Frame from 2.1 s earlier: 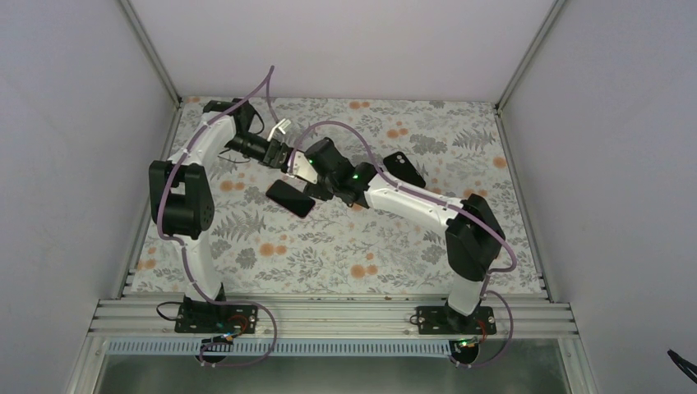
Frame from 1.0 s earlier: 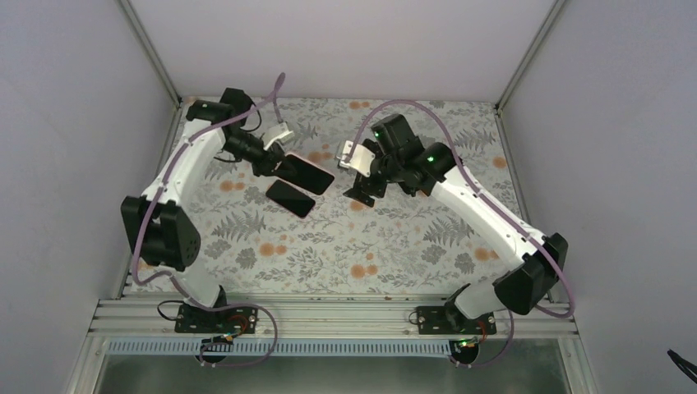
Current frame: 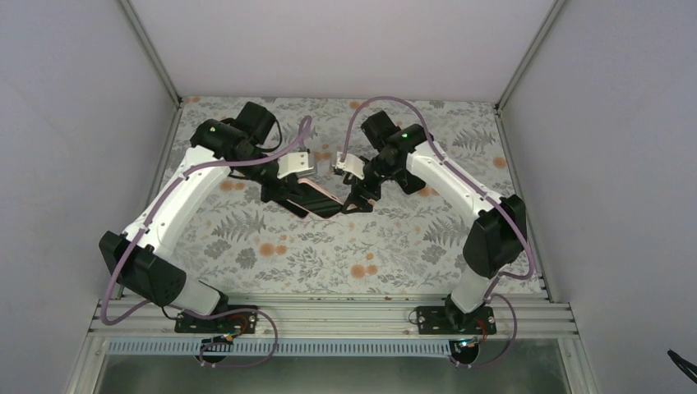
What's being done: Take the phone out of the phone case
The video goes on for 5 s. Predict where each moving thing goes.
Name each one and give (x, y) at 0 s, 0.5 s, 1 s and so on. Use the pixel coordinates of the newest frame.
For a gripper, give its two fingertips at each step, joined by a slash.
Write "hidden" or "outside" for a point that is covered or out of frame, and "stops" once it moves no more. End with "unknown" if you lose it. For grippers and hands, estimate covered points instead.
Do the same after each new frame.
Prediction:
black phone: (315, 198) (317, 198) (319, 198) (330, 215) (325, 214) (326, 212) (327, 211) (323, 205) (321, 193) (315, 177) (315, 177)
pink phone case: (315, 198) (317, 198) (319, 198) (330, 215) (325, 214) (326, 212) (327, 211) (323, 205) (321, 193) (315, 177) (315, 177)
robot's left gripper: (306, 195)/(306, 198) (308, 194)/(308, 197) (312, 195)/(312, 198) (319, 212)/(319, 215) (314, 210)/(313, 213) (317, 208)/(317, 211) (317, 206)/(316, 209) (314, 202)/(314, 205) (310, 184)/(310, 187) (306, 170)/(306, 173) (306, 169)/(307, 172)
robot's right gripper: (344, 211)/(346, 183) (347, 211)/(348, 186) (350, 209)/(349, 188) (348, 195)/(348, 173) (365, 225)/(364, 199) (362, 226)/(359, 201) (358, 222)/(357, 199) (353, 210)/(356, 189) (345, 194)/(350, 170) (333, 182)/(334, 159) (323, 174)/(322, 146)

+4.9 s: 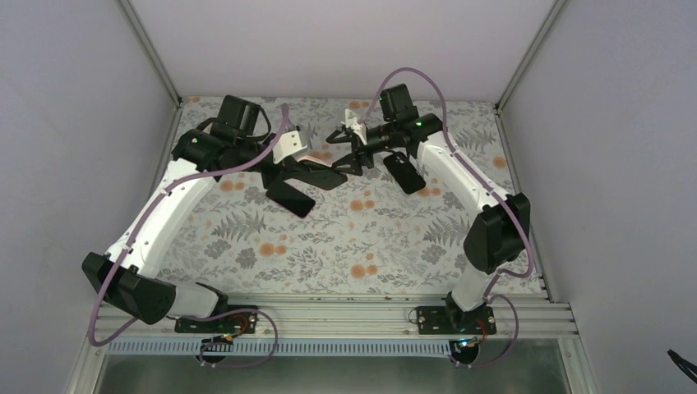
black phone: (317, 173) (304, 194) (302, 202) (303, 190) (304, 192) (328, 159) (352, 101) (355, 91) (356, 85) stops
pink phone case: (317, 173) (304, 194) (302, 202) (303, 190) (304, 192) (328, 159) (352, 101) (355, 91) (356, 85) stops
robot's left gripper: (307, 166)/(308, 170) (295, 186)/(296, 188) (289, 194)/(290, 196) (289, 190)/(290, 192) (301, 110)/(307, 126) (289, 88)/(303, 120) (306, 96)/(325, 133) (353, 92)/(370, 126) (357, 84)/(375, 117) (351, 90)/(366, 111) (354, 98)/(359, 105)
robot's right gripper: (325, 170)/(324, 143) (315, 196)/(310, 169) (312, 208)/(303, 188) (309, 207)/(308, 206) (317, 208)/(316, 207) (345, 163)/(345, 163) (363, 114)/(364, 114) (361, 109)/(362, 108) stops

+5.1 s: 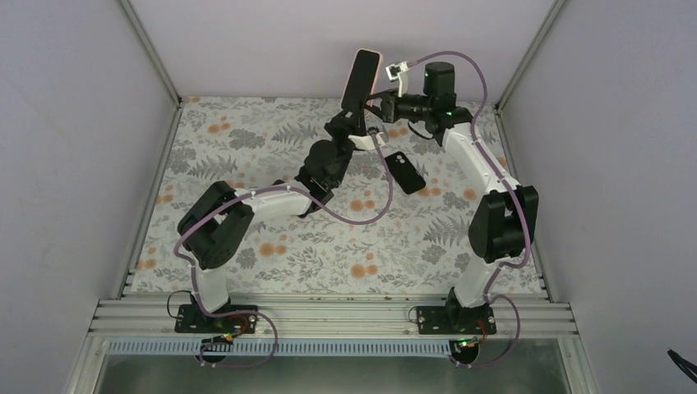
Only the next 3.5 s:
black phone: (360, 81) (342, 81) (258, 150) (248, 204) (245, 208) stops
pink phone case: (360, 81) (363, 86) (381, 173) (366, 197) (370, 201) stops
robot's left gripper: (355, 100)/(359, 105) (332, 94)/(333, 95) (256, 155)/(257, 156) (244, 207)/(244, 209) (243, 223)/(246, 241) (253, 176)/(266, 214) (161, 122)/(202, 144) (121, 173)/(161, 170)
robot's right gripper: (359, 104)/(360, 103) (370, 105)/(372, 105) (392, 187)/(393, 186) (379, 208)/(380, 208) (385, 221)/(395, 212) (405, 200)/(423, 174) (495, 135)/(534, 131) (489, 147)/(525, 151)

